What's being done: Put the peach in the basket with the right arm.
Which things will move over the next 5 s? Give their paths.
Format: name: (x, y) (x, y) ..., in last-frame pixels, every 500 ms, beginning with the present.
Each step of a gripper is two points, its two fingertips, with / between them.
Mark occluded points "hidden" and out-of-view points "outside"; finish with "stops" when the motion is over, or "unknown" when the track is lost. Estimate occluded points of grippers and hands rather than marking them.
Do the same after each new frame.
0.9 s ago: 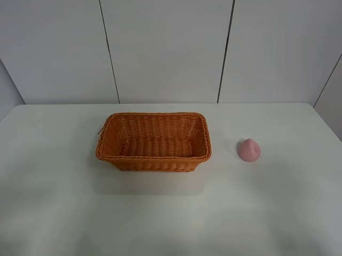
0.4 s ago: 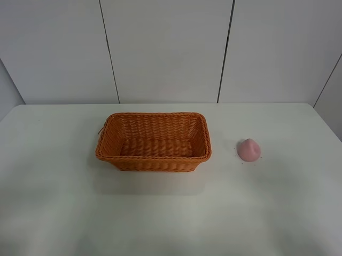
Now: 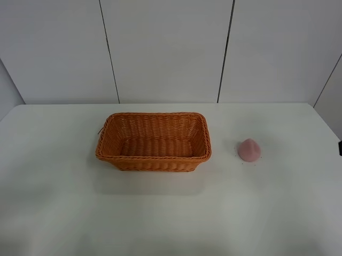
pink peach: (249, 150) (249, 150) (249, 150) (249, 150) (249, 150) (249, 150) (252, 141) (254, 105) (243, 84) (201, 97) (163, 123)
black gripper: outside (281, 128)/(325, 127) (264, 135)/(303, 133) (247, 141)/(281, 138) (237, 148)/(268, 146) (237, 153)/(262, 151) (244, 143)/(257, 139) (249, 106)/(256, 100) (237, 85)/(244, 79) (195, 98)/(202, 92) (157, 124)/(167, 116)

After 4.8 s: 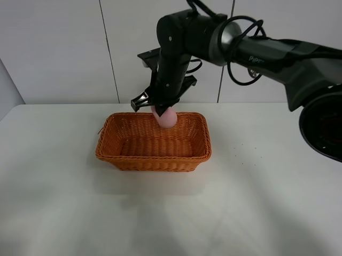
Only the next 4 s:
pink peach: (165, 115) (160, 135) (156, 146) stops
black gripper: (160, 116)/(166, 110) (152, 136)/(170, 125) (143, 131)/(172, 118) (155, 98)/(187, 87) (207, 84)/(239, 79) (251, 79)/(285, 78) (265, 86)/(301, 85) (311, 148)/(341, 147) outside

